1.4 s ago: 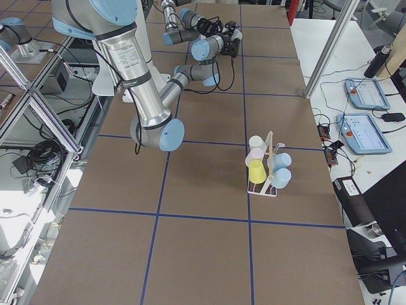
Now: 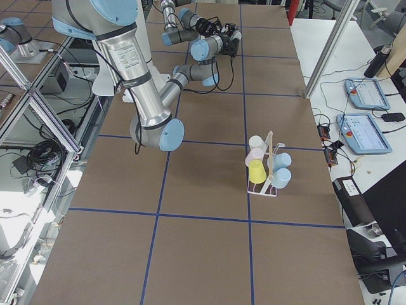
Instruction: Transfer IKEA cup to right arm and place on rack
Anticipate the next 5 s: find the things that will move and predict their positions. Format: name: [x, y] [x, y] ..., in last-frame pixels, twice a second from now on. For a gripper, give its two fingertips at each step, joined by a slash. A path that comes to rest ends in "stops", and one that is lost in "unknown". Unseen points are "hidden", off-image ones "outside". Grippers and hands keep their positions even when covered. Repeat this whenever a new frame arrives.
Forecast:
pale grey cup: [235, 36] [237, 36] [255, 48] [275, 63] [288, 92] [298, 120] [301, 128] [295, 131] [290, 135] [285, 139] [283, 143]
robot's left gripper: [224, 39]/[226, 37] [219, 43]/[228, 28] [218, 36]/[225, 20] [221, 35]/[227, 21] [227, 33]/[231, 26] [226, 24]/[229, 20] stops
robot's right gripper: [237, 29]/[235, 42] [238, 28]/[236, 41] [255, 32]/[252, 46] [277, 56]/[276, 70] [294, 87]/[297, 100] [302, 115]/[307, 126] [304, 122]/[309, 132] [299, 124]/[303, 134] [292, 130]/[297, 140] [288, 133]/[292, 142] [285, 134]/[289, 144]

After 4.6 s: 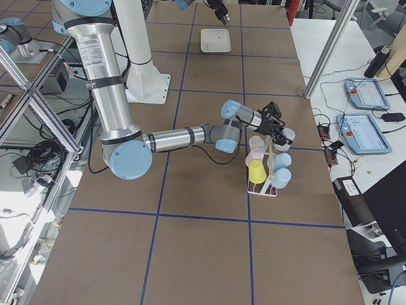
pale grey cup: [284, 139] [282, 144] [281, 147] stops
robot's left gripper: [226, 23]/[229, 20] [226, 23]/[229, 20] [226, 23]/[229, 20] [228, 19]/[230, 19] [231, 4]/[228, 9] outside outside outside outside stops
robot's right gripper: [287, 133]/[291, 143] [285, 134]/[289, 144] [282, 131]/[288, 144] [283, 121]/[290, 135] [279, 129]/[288, 144] [261, 136]/[270, 154] [240, 160]/[245, 179] [226, 172]/[228, 193] [220, 175]/[222, 196] [213, 181]/[214, 202] [214, 183]/[215, 205]

